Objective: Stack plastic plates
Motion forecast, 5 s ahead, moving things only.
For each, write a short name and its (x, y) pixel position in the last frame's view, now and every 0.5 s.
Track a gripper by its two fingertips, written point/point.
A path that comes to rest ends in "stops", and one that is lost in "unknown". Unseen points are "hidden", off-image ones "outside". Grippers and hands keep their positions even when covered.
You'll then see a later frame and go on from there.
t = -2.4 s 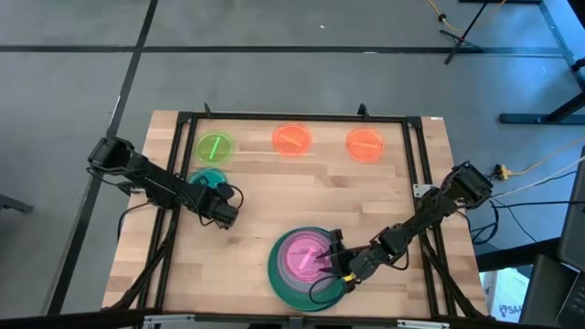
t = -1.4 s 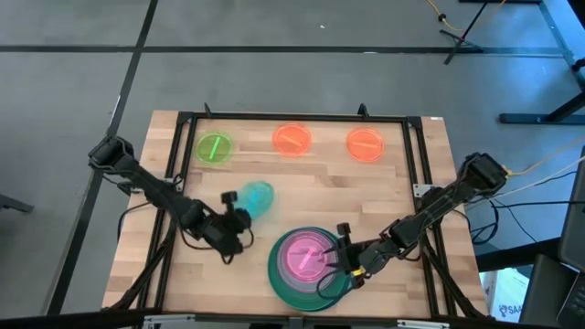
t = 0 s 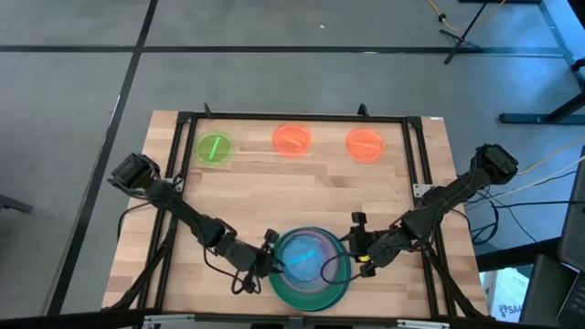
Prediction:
small translucent green plate: (215, 148) (215, 148) (215, 148) (215, 148) (215, 148) (214, 147) (219, 149) (242, 160) (277, 189) (294, 228) (300, 250)
robot's left gripper: (285, 266)/(283, 271) (268, 212)/(269, 219) (237, 169)/(242, 177) (224, 159)/(230, 165) (222, 158)/(227, 164) (221, 159)/(226, 163) (229, 164)/(229, 164) (248, 172)/(248, 172) (276, 204)/(276, 205) (285, 243)/(285, 243) (285, 271)/(285, 271)
robot's right gripper: (340, 252)/(338, 242) (336, 248)/(335, 237) (330, 242)/(331, 232) stops

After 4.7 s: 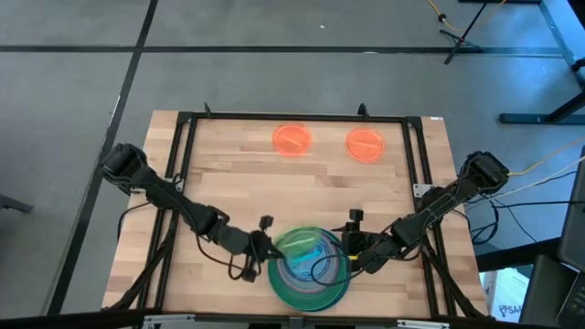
small translucent green plate: (298, 242) (302, 255) (305, 256) stops
small translucent orange plate: (365, 144) (365, 144) (365, 144) (365, 144) (365, 144) (365, 144) (365, 144) (362, 146) (342, 162) (315, 203) (316, 259)
robot's left gripper: (284, 257)/(284, 257) (286, 271)/(286, 271) (286, 268)/(283, 276) (280, 267)/(278, 274) (274, 264)/(272, 272) (267, 256)/(265, 264) (267, 256)/(265, 264) (267, 256)/(265, 264) (268, 254)/(266, 262) stops
robot's right gripper: (331, 241)/(332, 231) (331, 241)/(332, 230) (333, 239)/(334, 229) (346, 206)/(350, 197) (354, 173)/(358, 165) (354, 162)/(359, 154) (353, 160)/(356, 156) (354, 158)/(354, 158) (342, 174)/(342, 174) (325, 222)/(325, 221) (332, 274)/(332, 274)

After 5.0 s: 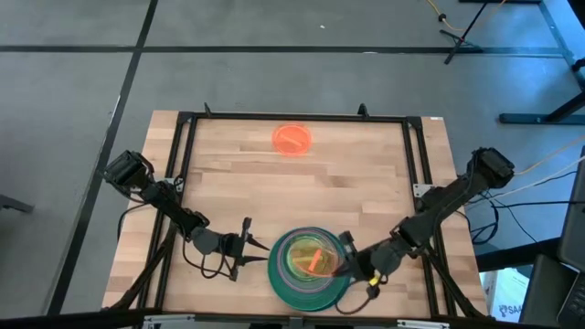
small translucent orange plate: (292, 140) (292, 140) (292, 140) (292, 140) (292, 140) (292, 140) (292, 140) (287, 150) (304, 184) (302, 198) (306, 217)
robot's left gripper: (270, 251)/(268, 259) (270, 251)/(269, 258) (283, 220)/(284, 231) (285, 181)/(287, 192) (275, 159)/(276, 170) (283, 151)/(283, 161) (284, 153)/(284, 159) (284, 168)/(284, 168) (294, 199)/(294, 199) (291, 220)/(291, 220) (287, 226)/(287, 226)
robot's right gripper: (332, 274)/(332, 274) (322, 270)/(322, 269) (325, 275)/(320, 262) (323, 265)/(320, 252) (318, 247)/(319, 233) (312, 229)/(314, 216) (310, 221)/(313, 208) (311, 218)/(313, 205) (308, 213)/(309, 202) (314, 224)/(314, 211) (312, 220)/(312, 220)

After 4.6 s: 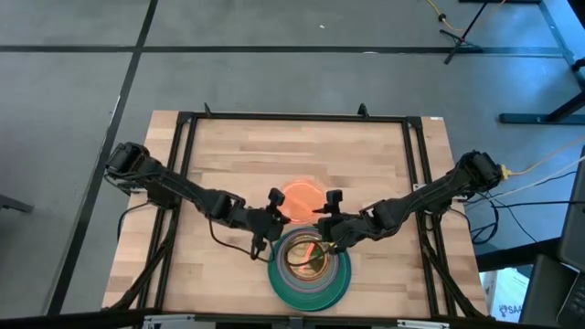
small translucent orange plate: (302, 201) (307, 221) (312, 241) (308, 254) stops
robot's left gripper: (290, 220)/(290, 220) (286, 228)/(286, 229) (268, 237)/(265, 242) (265, 237)/(262, 241) (265, 237)/(262, 241) (264, 231)/(261, 236) (259, 207)/(257, 212) (251, 190)/(250, 195) (242, 179)/(242, 185) (235, 183)/(235, 188) (229, 183)/(229, 184)
robot's right gripper: (314, 223)/(314, 211) (311, 221)/(311, 220) (314, 247)/(314, 247) (314, 278)/(314, 278) (308, 271)/(308, 269) (310, 277)/(308, 263) (313, 260)/(312, 247) (318, 231)/(318, 222) (343, 207)/(343, 202) (351, 203)/(351, 203) (362, 203)/(362, 203)

